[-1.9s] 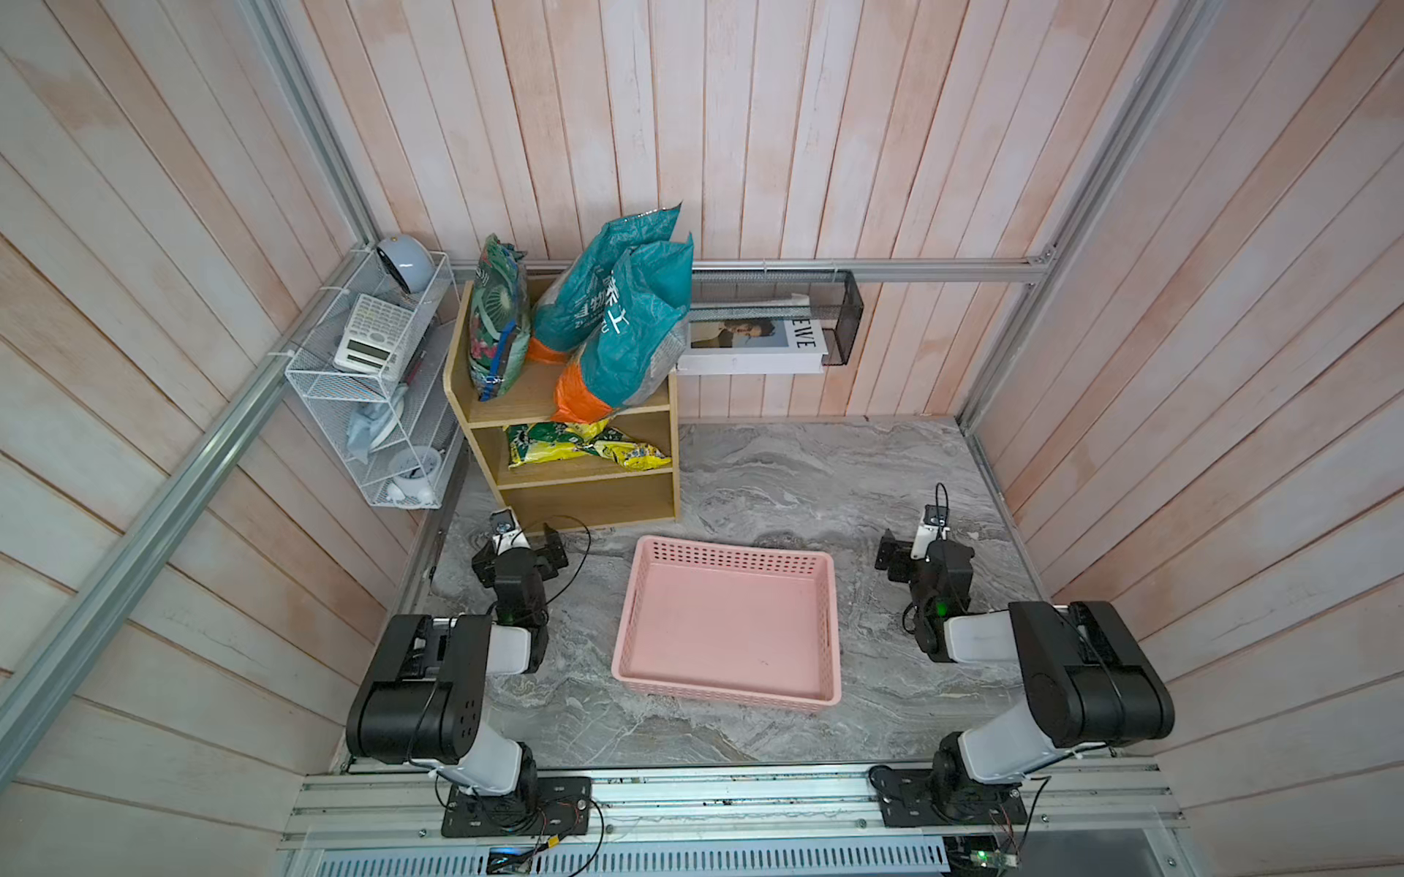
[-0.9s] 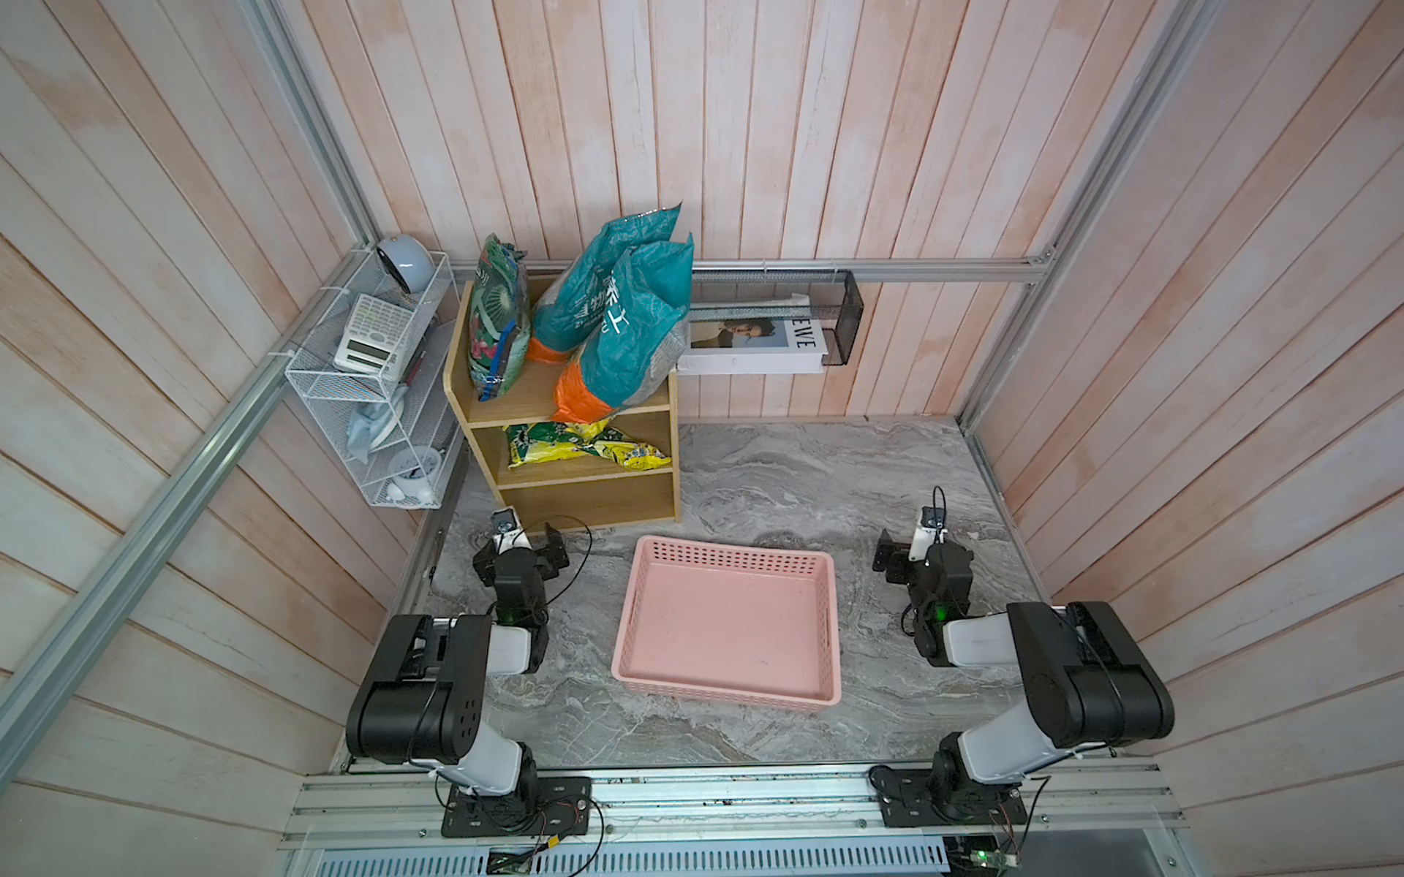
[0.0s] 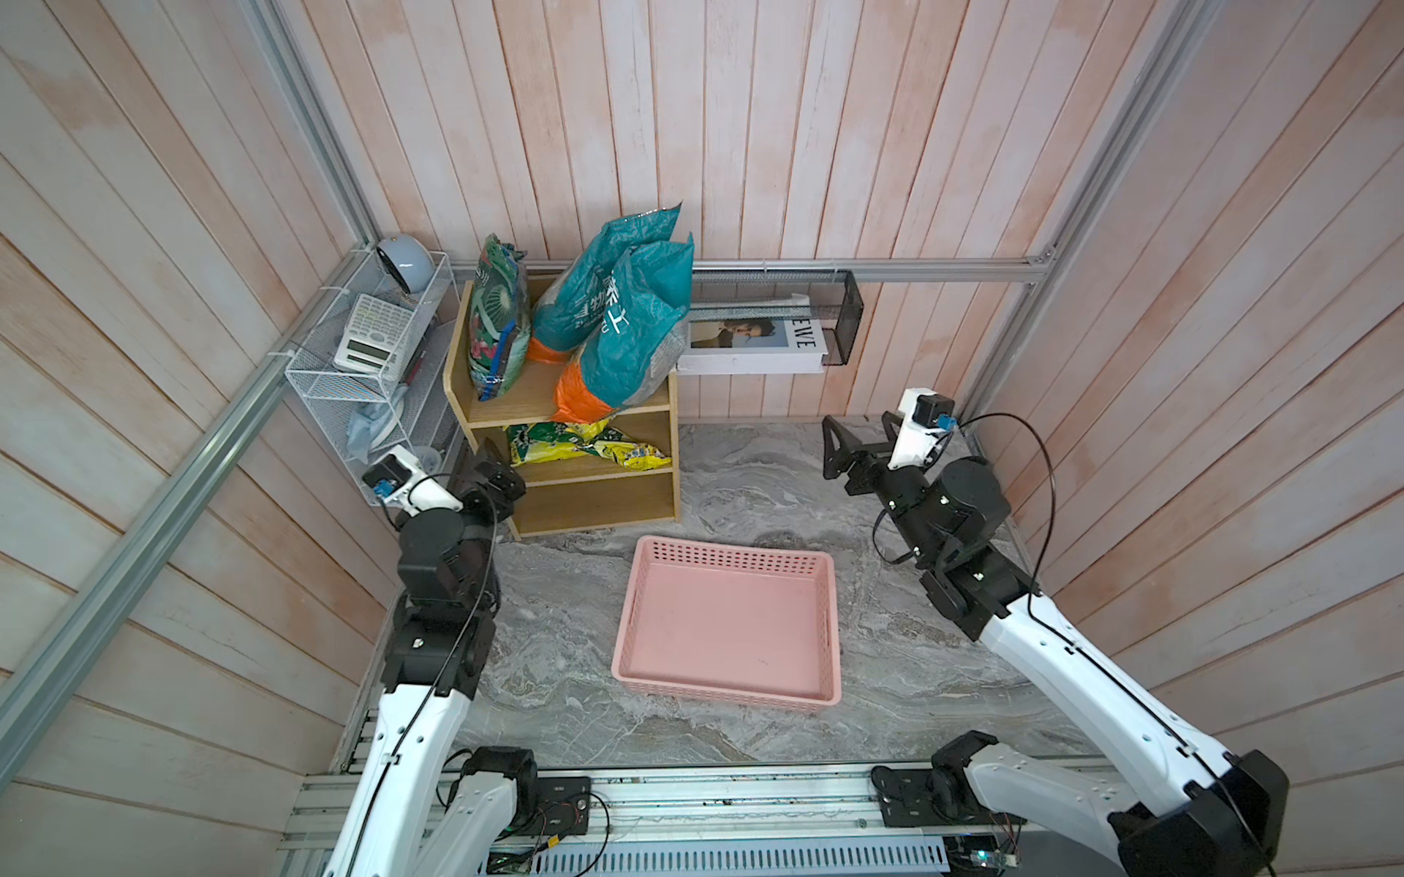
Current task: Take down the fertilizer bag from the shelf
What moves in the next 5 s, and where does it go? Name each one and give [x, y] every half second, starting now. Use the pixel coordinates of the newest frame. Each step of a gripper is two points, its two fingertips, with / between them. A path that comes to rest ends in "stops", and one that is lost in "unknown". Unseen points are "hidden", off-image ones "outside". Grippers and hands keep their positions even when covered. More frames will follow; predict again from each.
green printed fertilizer bag: [498, 320] [498, 320] [498, 320] [498, 320] [495, 320] [509, 394] [530, 499] [656, 567] [725, 572] [769, 588] [812, 610]
pink plastic basket: [728, 623] [728, 623] [728, 623] [728, 623] [728, 623] [728, 623] [728, 623] [728, 623] [728, 623] [747, 624] [770, 625]
robot's left gripper: [435, 480]/[491, 443] [444, 476]/[492, 436] [453, 296]/[505, 256] [475, 284]/[533, 255] [506, 269]/[507, 269] [477, 294]/[478, 294] [527, 412]/[528, 412] [656, 506]/[657, 506] [734, 535]/[736, 536] [783, 550]/[784, 550] [828, 562]/[829, 562]
robot's right gripper: [826, 420]/[884, 415] [781, 376]/[846, 354] [805, 483]/[860, 451] [790, 499]/[841, 462] [788, 501]/[838, 462] [778, 501]/[828, 462] [791, 526]/[841, 495] [832, 560]/[884, 540] [859, 567]/[914, 554] [866, 572]/[922, 563] [925, 573]/[980, 580]

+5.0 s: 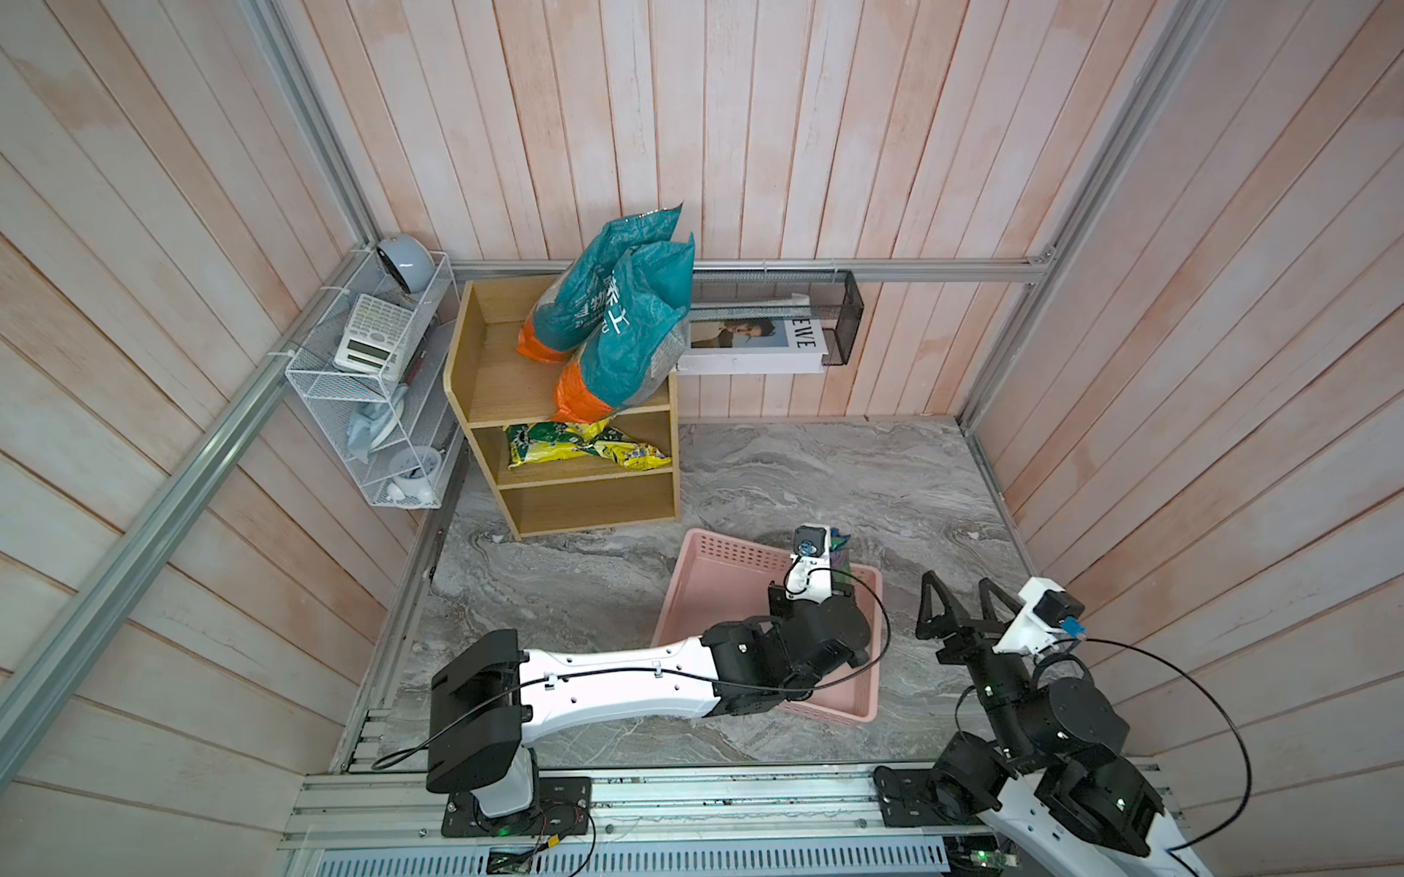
green printed fertilizer bag: [812, 610] [834, 623] [858, 620] [860, 630] [862, 638] stops
teal and orange soil bag: [592, 287] [592, 287] [592, 287] [592, 287] [592, 287] [592, 287] [592, 287] [592, 287] [592, 287] [584, 285] [542, 319]
robot's left gripper: [828, 562]/[829, 562] [857, 576]/[858, 577] [888, 585]/[889, 585] [890, 600]/[891, 600] [876, 603]/[942, 632] [698, 486]/[787, 492] [426, 397]/[518, 369] [508, 350]/[585, 358] [516, 304]/[589, 315] [552, 282]/[553, 282] [480, 287]/[482, 287]
robot's right gripper: [925, 573]/[980, 580] [929, 570]/[985, 581] [931, 567]/[990, 581] [935, 568]/[994, 582] [936, 568]/[994, 583] [920, 566]/[978, 576] [912, 567]/[969, 574] [910, 568]/[967, 574] [909, 565]/[966, 570] [898, 558]/[958, 561] [890, 555]/[951, 557]

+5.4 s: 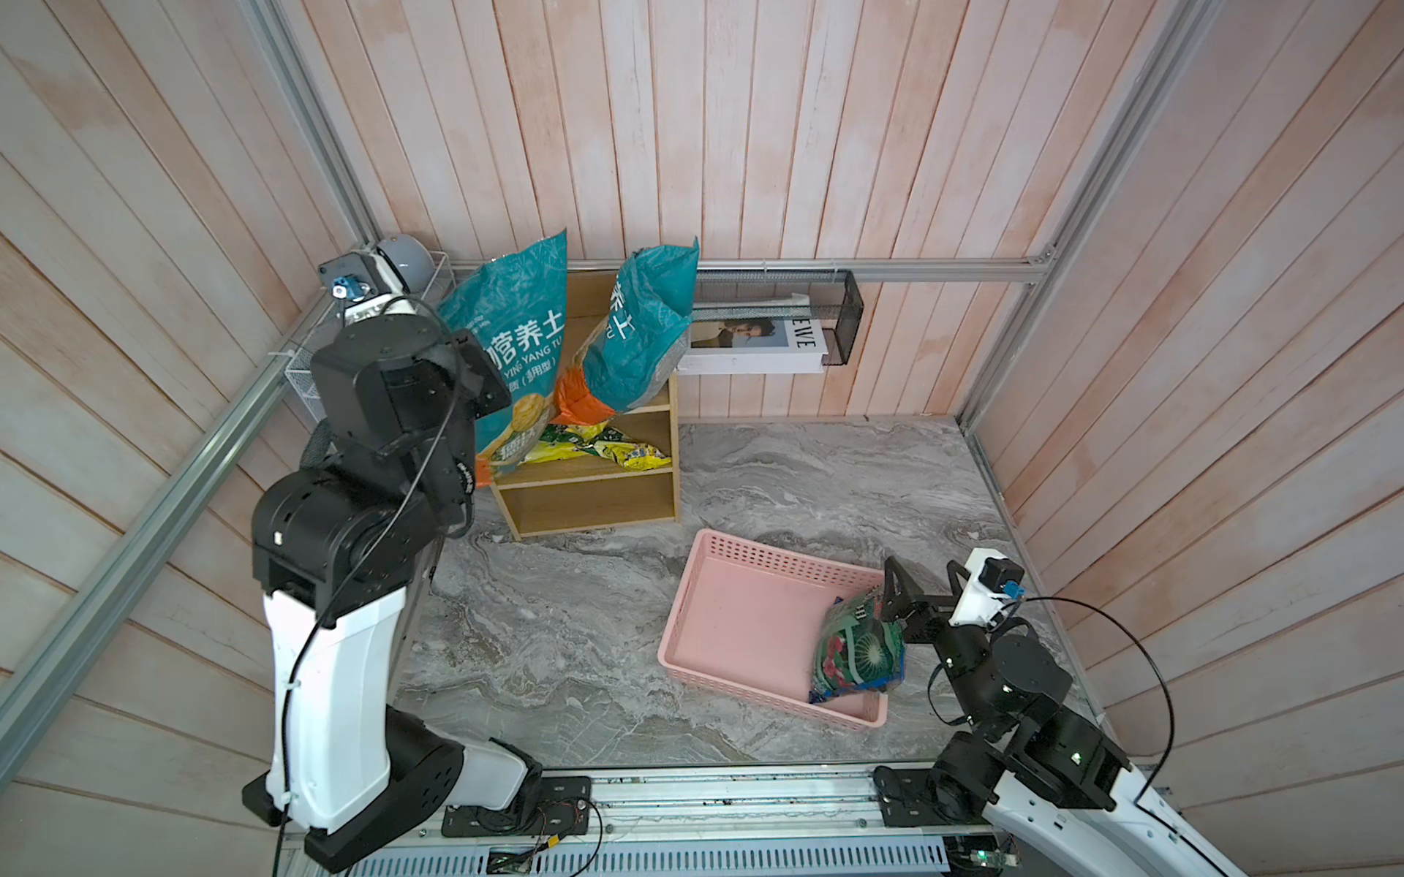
teal and orange soil bag: [500, 355] [528, 485] [695, 498] [767, 512] [797, 547] [817, 586] [825, 603] [828, 609] stops
robot's left gripper: [443, 338]/[445, 338] [451, 432]/[453, 431] [635, 467]/[637, 467] [750, 490]/[751, 490] [788, 509]/[789, 509] [826, 540]/[827, 540] [857, 589]/[858, 589] [885, 608]/[886, 608] [884, 619]/[886, 619] [867, 618]/[936, 619] [684, 434]/[779, 428]
robot's right gripper: [889, 559]/[948, 563] [891, 564]/[949, 569] [887, 565]/[946, 569] [893, 569]/[952, 574] [899, 572]/[956, 576] [903, 574]/[960, 579] [898, 561]/[958, 566] [920, 549]/[981, 556] [919, 553]/[980, 559] [921, 551]/[981, 558] [909, 557]/[970, 561]

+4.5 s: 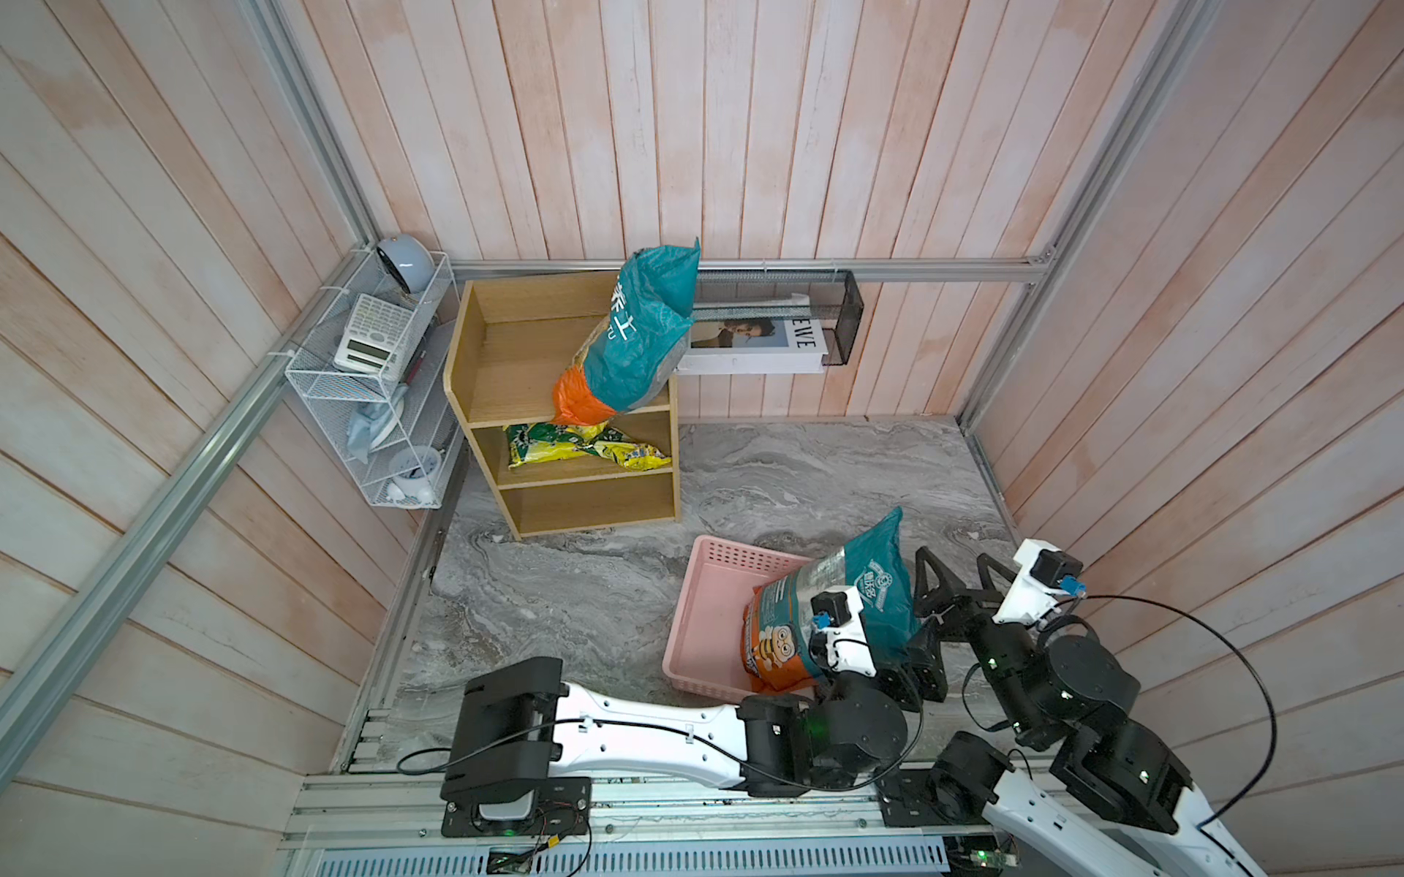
teal and orange soil bag: [632, 335] [632, 335] [630, 334] [631, 333] [632, 333] [632, 333] [632, 333] [637, 338] [624, 345] [675, 445] [708, 523]
robot's left gripper: [863, 615]/[935, 620] [667, 417]/[761, 409] [625, 394]/[697, 413] [608, 379]/[684, 398] [565, 335]/[648, 354] [586, 332]/[665, 361] [618, 320]/[690, 352] [657, 314]/[658, 315] [636, 334]/[637, 334] [665, 399]/[667, 399] [710, 487]/[711, 487]
robot's right gripper: [920, 550]/[980, 556] [909, 557]/[969, 561] [911, 560]/[971, 564] [903, 557]/[964, 561] [882, 560]/[943, 561] [868, 557]/[927, 556] [866, 555]/[925, 554] [862, 555]/[923, 553] [861, 555]/[921, 553] [862, 555]/[920, 553] [883, 560]/[940, 559]

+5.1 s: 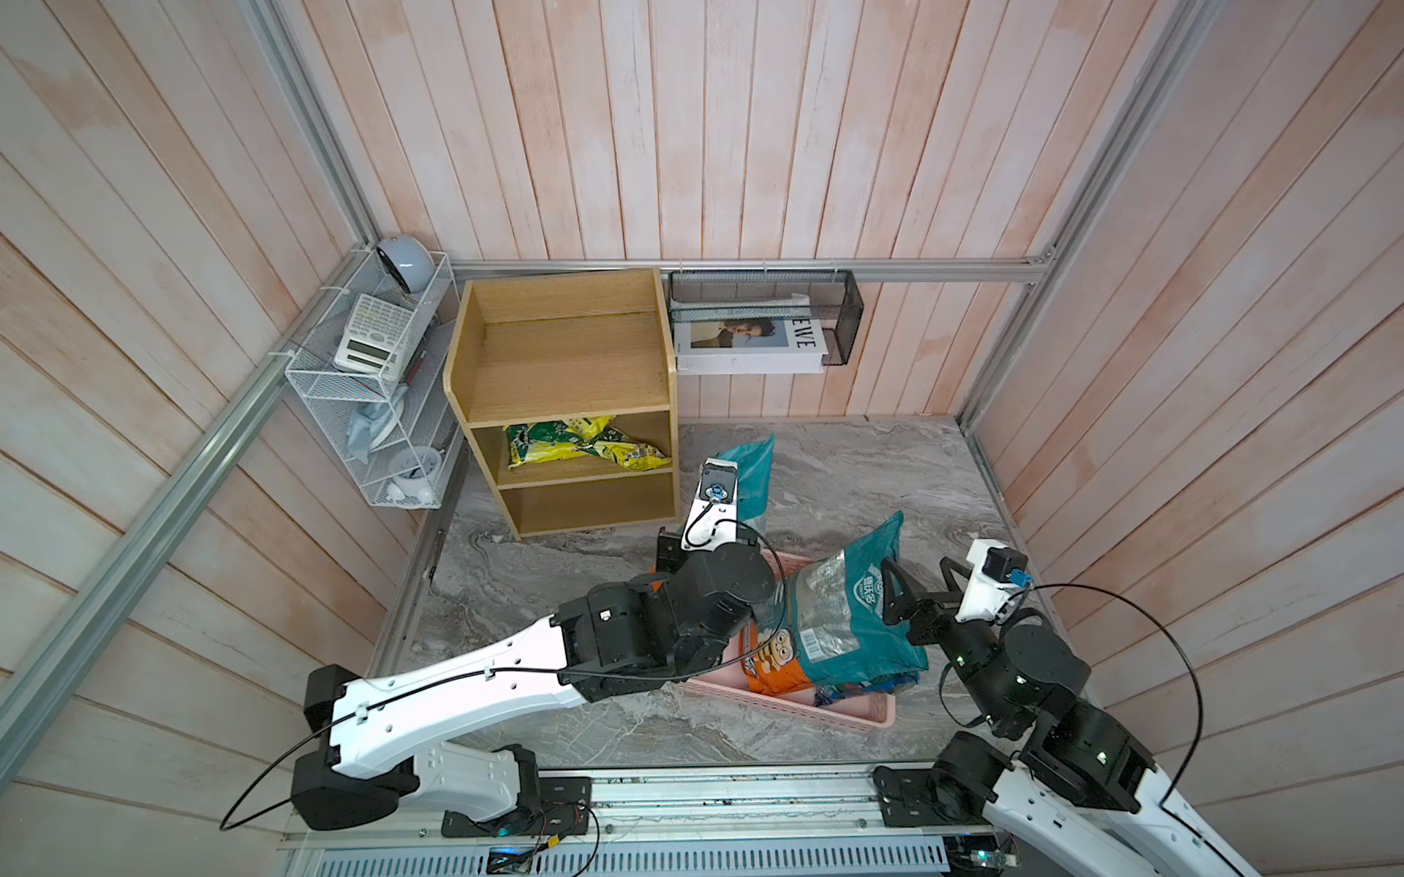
teal and orange soil bag: [713, 539] [741, 553] [747, 554] [741, 564] [737, 578] [735, 590] stops
robot's left gripper: [719, 501]/[720, 501] [753, 520]/[754, 521] [765, 516]/[767, 516] [775, 537]/[776, 537] [776, 590]/[777, 590] [765, 598]/[766, 598] [693, 576]/[754, 575] [603, 539]/[634, 526] [620, 510]/[647, 487] [623, 484]/[640, 461] [626, 468]/[639, 446]
robot's right gripper: [884, 560]/[941, 560] [883, 563]/[941, 562] [885, 563]/[943, 562] [887, 563]/[944, 562] [889, 563]/[946, 562] [887, 563]/[944, 562] [881, 563]/[940, 564] [869, 540]/[931, 542] [887, 527]/[943, 537] stops

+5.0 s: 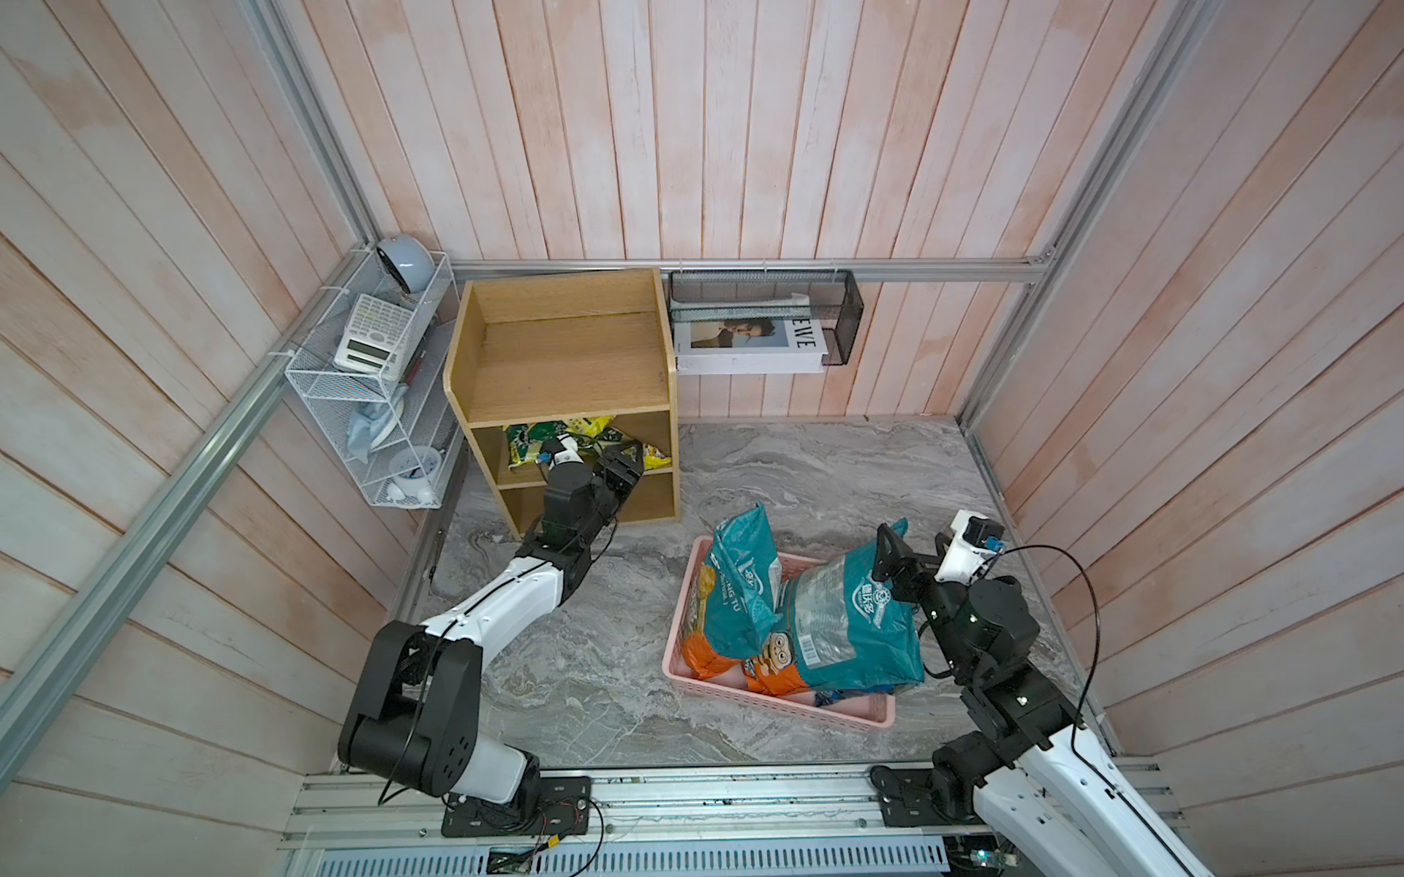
small yellow fertilizer packet: [621, 449] [616, 452] [625, 493] [648, 559] [684, 617] [734, 656] [742, 664] [735, 662] [727, 662] [718, 664] [715, 666]
robot's left gripper: [625, 467]/[640, 444] [625, 460]/[625, 460] [629, 484]/[629, 484] [651, 554]/[653, 553] [693, 622]/[694, 621] [743, 656]/[744, 655] [746, 657]/[747, 657] [741, 652]/[742, 652] [730, 656]/[731, 655] [718, 659]/[727, 656] [666, 603]/[722, 587]

